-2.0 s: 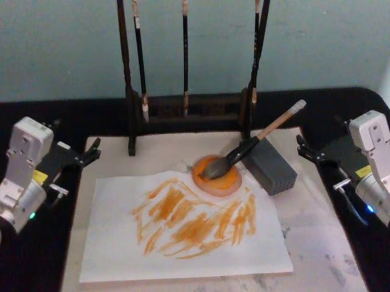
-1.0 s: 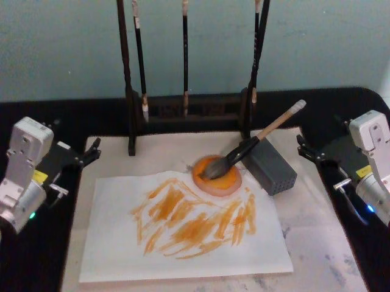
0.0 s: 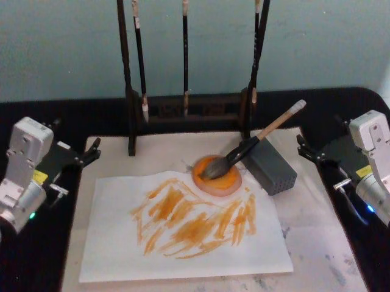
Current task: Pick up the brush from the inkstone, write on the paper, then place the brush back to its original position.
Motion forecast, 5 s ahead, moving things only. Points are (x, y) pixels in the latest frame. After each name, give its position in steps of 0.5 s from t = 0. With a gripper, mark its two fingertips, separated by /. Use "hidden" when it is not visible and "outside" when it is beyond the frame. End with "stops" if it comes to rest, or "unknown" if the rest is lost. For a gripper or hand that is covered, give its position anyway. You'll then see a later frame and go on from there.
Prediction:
robot's right gripper: (299, 135)/(334, 115) (299, 135)/(334, 115) (298, 134)/(334, 115) (290, 129)/(323, 122) (276, 120)/(300, 130) (274, 110)/(294, 124) (272, 108)/(292, 123) (271, 107)/(291, 122) (274, 109)/(287, 119) (280, 114)/(284, 117) (280, 114)/(284, 117)

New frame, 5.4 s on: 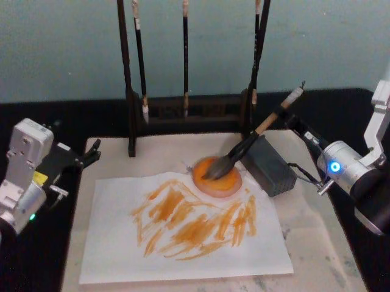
large calligraphy brush: (250, 137) (242, 125) (225, 122) (195, 134) (172, 150) (155, 165) (149, 175) (148, 177) (147, 173) (146, 167) (145, 161)
robot's right gripper: (279, 105)/(282, 108) (274, 84)/(278, 85) (243, 78)/(248, 77) (203, 93)/(208, 90) (174, 109)/(179, 104) (154, 126)/(159, 120) (147, 138)/(151, 133) (146, 139)/(150, 134) (144, 137)/(148, 131) (145, 131)/(149, 126) (143, 124)/(148, 119)

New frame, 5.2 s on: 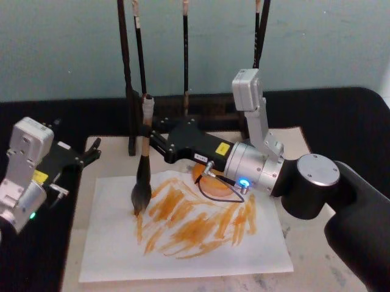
large calligraphy brush: (144, 159) (143, 156) (143, 153) (144, 148) (156, 140) (184, 129) (212, 118) (235, 116) (249, 127) (253, 130) (250, 133)
robot's right gripper: (141, 124)/(146, 118) (139, 121)/(143, 116) (137, 118)/(141, 113) (137, 114)/(142, 108) (141, 107)/(146, 102) (162, 90)/(167, 85) (213, 73)/(219, 70) (259, 77)/(264, 78) (275, 92)/(279, 95) (281, 98)/(284, 101) (278, 103)/(281, 107)

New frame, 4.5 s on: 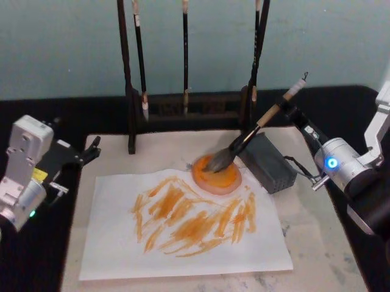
large calligraphy brush: (253, 130) (250, 133) (249, 137) (248, 142) (247, 143) stops
robot's right gripper: (281, 98)/(284, 101) (278, 103)/(281, 107) (278, 108)/(281, 111) (279, 111)/(282, 114) (277, 109)/(282, 114) (273, 104)/(285, 118) (271, 102)/(287, 120) (273, 106)/(290, 124) (280, 116)/(302, 126) (260, 134)/(295, 124) (257, 138)/(293, 125)

